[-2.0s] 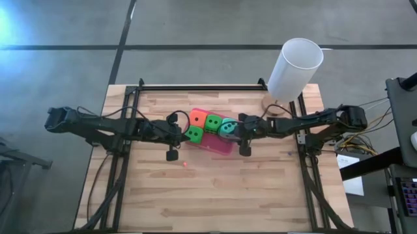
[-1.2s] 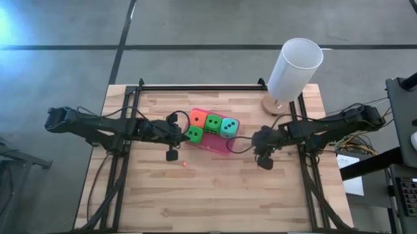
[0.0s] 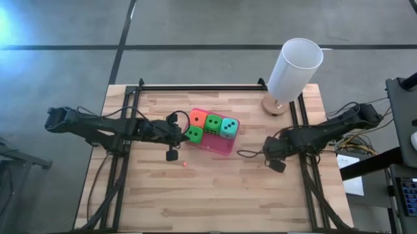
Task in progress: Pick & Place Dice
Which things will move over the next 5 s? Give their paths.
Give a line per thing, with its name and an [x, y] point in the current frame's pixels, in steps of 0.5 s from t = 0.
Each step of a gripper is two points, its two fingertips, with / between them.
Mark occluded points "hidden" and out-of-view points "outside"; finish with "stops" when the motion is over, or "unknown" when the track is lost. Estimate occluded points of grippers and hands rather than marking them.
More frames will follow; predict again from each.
robot's left gripper: [190, 139]/[190, 140] [189, 140]/[189, 140] [186, 146]/[186, 147] [187, 148]/[187, 154] [188, 154]/[186, 161] [185, 160]/[184, 165] [183, 165]/[183, 170] [183, 165]/[184, 169] [185, 163]/[186, 168] stops
robot's right gripper: [277, 154]/[277, 153] [263, 159]/[264, 158] stops

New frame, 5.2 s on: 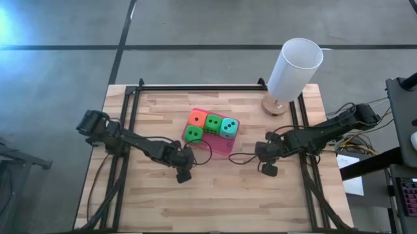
robot's left gripper: [187, 162]/[188, 166] [185, 162]/[187, 166] [184, 162]/[186, 166] [185, 164]/[185, 165] [185, 164]/[185, 166] [187, 164]/[187, 166] [188, 163]/[189, 165] [196, 159]/[197, 161] [203, 140]/[204, 142] [206, 133]/[206, 135] [205, 134]/[206, 137]

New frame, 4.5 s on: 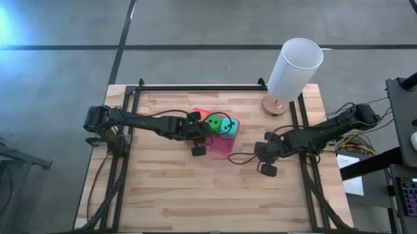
robot's left gripper: [206, 133]/[206, 135] [205, 134]/[206, 137] [204, 130]/[204, 137] [201, 127]/[202, 134] [201, 127]/[202, 133] [187, 124]/[188, 130] [177, 131]/[178, 136] [186, 134]/[186, 139] stops

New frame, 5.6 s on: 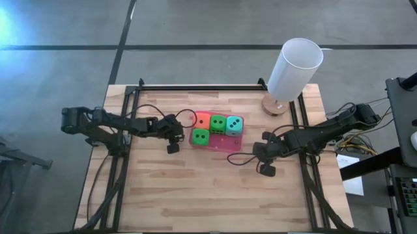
robot's left gripper: [183, 134]/[183, 139] [183, 133]/[184, 137] [184, 134]/[184, 138] [183, 135]/[184, 139] [186, 136]/[186, 140] [185, 136]/[185, 139] [185, 137]/[185, 138] [184, 131]/[184, 132] [189, 123]/[190, 124] [202, 135]/[202, 137] [211, 143]/[211, 145]

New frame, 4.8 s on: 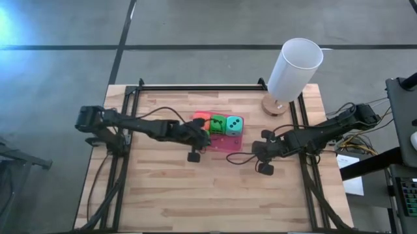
robot's left gripper: [210, 142]/[210, 144] [212, 140]/[211, 144] [211, 133]/[211, 140] [205, 130]/[205, 139] [202, 137]/[201, 147] stops
robot's right gripper: [256, 155]/[256, 154] [256, 155]/[256, 154] [256, 155]/[256, 154] [264, 154]/[264, 153] [276, 153]/[276, 152] [286, 152]/[287, 151] [290, 151]/[290, 150] [295, 152]/[296, 152] [290, 153]/[291, 152] [284, 154]/[285, 153] [274, 154]/[274, 153]

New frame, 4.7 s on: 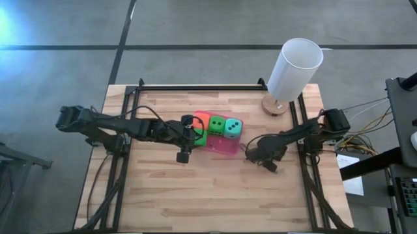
robot's right gripper: [281, 153]/[282, 152] [272, 156]/[272, 155] [271, 156]/[271, 155] [269, 159]/[269, 158] [269, 159]/[269, 158] [271, 163]/[271, 162] [274, 168]/[275, 167] [275, 168]/[276, 167] [274, 171]/[278, 167] [274, 175]/[278, 168] [274, 176]/[278, 168]

